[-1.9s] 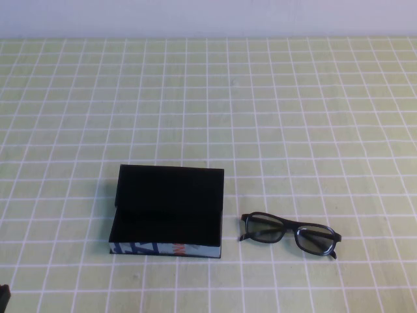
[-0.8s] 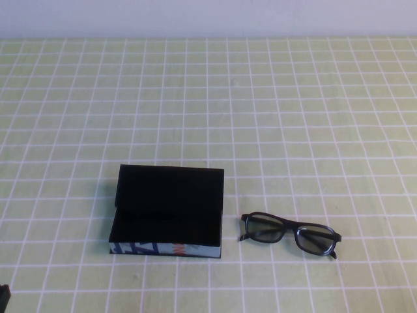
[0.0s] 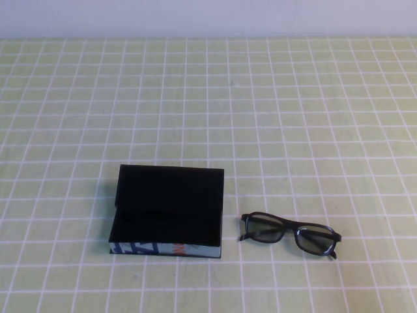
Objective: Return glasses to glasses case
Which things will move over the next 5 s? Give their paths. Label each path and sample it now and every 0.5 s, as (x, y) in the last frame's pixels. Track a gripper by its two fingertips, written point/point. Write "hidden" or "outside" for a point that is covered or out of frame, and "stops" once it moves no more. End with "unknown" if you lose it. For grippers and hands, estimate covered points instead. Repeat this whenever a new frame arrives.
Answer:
robot's left gripper: outside outside outside outside outside (24, 230)/(24, 230) (40, 243)/(40, 243) (54, 238)/(54, 238) (60, 227)/(60, 227) (70, 199)/(70, 199) (71, 202)/(71, 202)
robot's right gripper: outside outside outside outside outside (412, 180)/(412, 180) (386, 187)/(386, 187) (377, 178)/(377, 178) (368, 178)/(368, 178) (298, 215)/(300, 209) (287, 226)/(293, 206)

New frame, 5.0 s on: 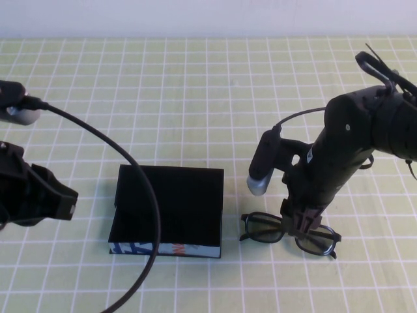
black-framed glasses: (290, 234) (290, 233) (289, 215) (219, 203) (186, 205) (178, 216) (169, 228) stops
black glasses case: (167, 211) (167, 211) (167, 211) (167, 211) (167, 211) (167, 211) (167, 211) (167, 211) (167, 211) (168, 215) (168, 220)
robot's left gripper: (71, 202)/(71, 202) (70, 204)/(70, 204) (68, 211)/(68, 211) (24, 191)/(24, 191) (19, 192)/(19, 192) (17, 202)/(17, 202) (53, 240)/(53, 240) (114, 251)/(114, 251) (134, 258)/(134, 258) (141, 259)/(141, 259) (140, 253)/(140, 253)
robot's right gripper: (287, 226)/(293, 206) (283, 232)/(289, 213) (282, 216)/(283, 214) (221, 184)/(221, 180) (163, 219)/(163, 215) (165, 225)/(166, 216) (151, 175)/(152, 172) (204, 118)/(204, 118) (219, 145)/(219, 145) (206, 168)/(206, 168) (187, 172)/(187, 172)

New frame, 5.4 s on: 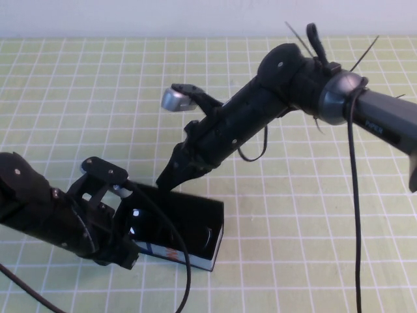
black glasses case: (168, 225) (167, 233) (177, 228) stops
robot's left gripper: (135, 254)/(135, 254) (88, 217)/(88, 217) (50, 181)/(50, 181) outside outside outside outside outside outside (4, 287)/(4, 287) (1, 296)/(1, 296)
robot's right gripper: (161, 185)/(161, 185) (151, 225)/(151, 225) (177, 160)/(177, 160) (234, 61)/(234, 61) (367, 89)/(367, 89) outside outside stops

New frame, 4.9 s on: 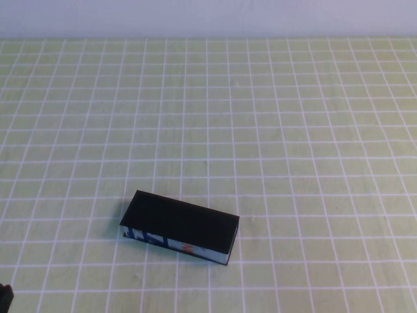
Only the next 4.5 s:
robot's left gripper: (6, 296)/(6, 296) outside stops

